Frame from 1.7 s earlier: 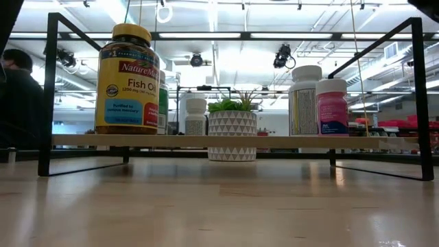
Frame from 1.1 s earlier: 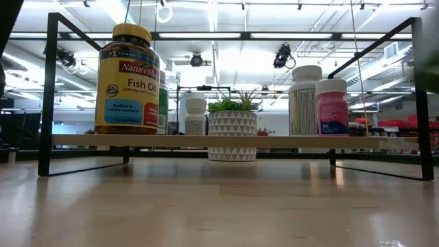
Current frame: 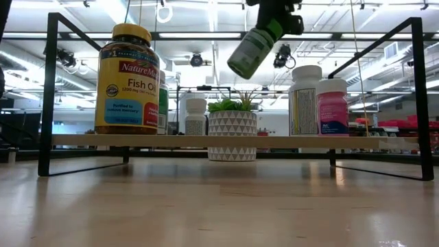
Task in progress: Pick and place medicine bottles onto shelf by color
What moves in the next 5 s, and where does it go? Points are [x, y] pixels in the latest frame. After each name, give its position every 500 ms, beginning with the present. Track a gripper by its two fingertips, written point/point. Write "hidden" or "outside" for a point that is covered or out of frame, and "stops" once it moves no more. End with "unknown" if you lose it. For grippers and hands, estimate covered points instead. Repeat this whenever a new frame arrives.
green bottle with green cap: [254, 48] [251, 64] [250, 82] [250, 99] [254, 106] [257, 109] stops
robot's right gripper: [261, 31]/[268, 46] [257, 46]/[260, 57] [256, 82]/[256, 89] [253, 87]/[256, 94] [258, 92]/[262, 98] [257, 92]/[263, 99] [254, 86]/[262, 97] [253, 53]/[265, 71] outside/[286, 16] outside/[293, 1] outside

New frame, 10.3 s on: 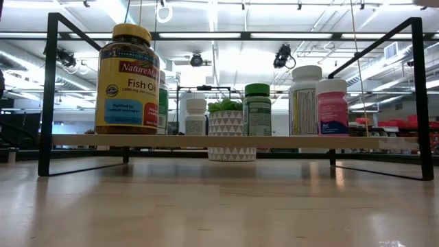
white bottle with blue label: [428, 0] [318, 0] [269, 45] [279, 79] [285, 99] [283, 106] stops
robot's right gripper: outside outside [265, 28]/[280, 43] [272, 67]/[284, 76] [280, 86]/[292, 92] [278, 85]/[294, 93] [280, 31]/[302, 53] outside outside outside outside

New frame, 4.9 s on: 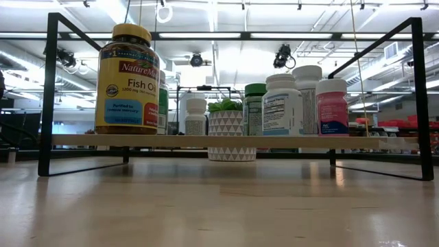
robot's right gripper: outside outside outside outside outside outside outside outside outside outside outside/[266, 0]

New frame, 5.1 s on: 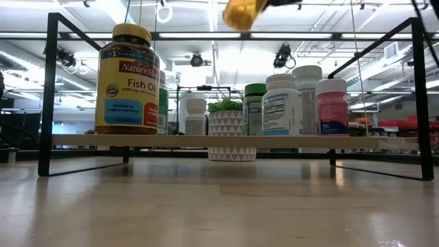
orange pill bottle: [246, 7] [244, 48] [235, 79] [230, 103] [227, 110] [227, 113] stops
robot's right gripper: outside/[261, 12] [243, 40]/[249, 57] [236, 78]/[239, 86] [233, 100]/[235, 104] [227, 106]/[232, 110] [227, 105]/[233, 110] [237, 86]/[245, 97] [234, 26]/[250, 48] outside outside outside

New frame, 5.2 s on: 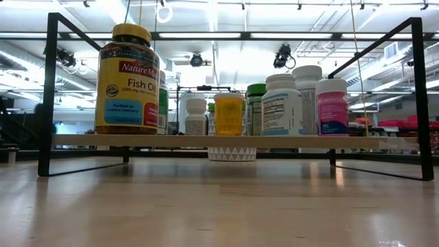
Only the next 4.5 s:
white bottle with red stripe and barcode: hidden hidden hidden hidden hidden hidden [95, 1] [184, 18] [204, 53] [213, 74]
robot's left gripper: outside outside outside outside outside outside outside outside [207, 42]/[197, 27] [211, 67]/[203, 56]
robot's right gripper: outside outside outside outside outside [418, 3]/[436, 16] [408, 9]/[425, 21] outside outside outside

